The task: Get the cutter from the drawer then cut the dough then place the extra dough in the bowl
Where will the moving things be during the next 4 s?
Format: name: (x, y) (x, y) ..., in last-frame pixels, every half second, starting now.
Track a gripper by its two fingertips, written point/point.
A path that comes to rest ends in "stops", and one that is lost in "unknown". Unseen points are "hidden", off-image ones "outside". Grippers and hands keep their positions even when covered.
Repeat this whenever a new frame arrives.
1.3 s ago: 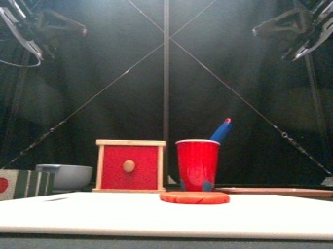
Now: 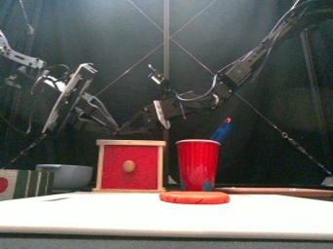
red drawer with wooden knob: (130, 167) (130, 167) (130, 167) (130, 167) (130, 167) (129, 167) (125, 167) (121, 166) (119, 166)
left gripper: (116, 133)/(119, 129) (120, 153)/(131, 139) (122, 164)/(133, 149) (129, 176)/(139, 162) (129, 175)/(136, 164) (127, 175)/(135, 164) (122, 176)/(132, 164) (117, 177)/(129, 164) (114, 177)/(126, 164)
right gripper: (118, 133)/(119, 131) (120, 141)/(121, 140) stops

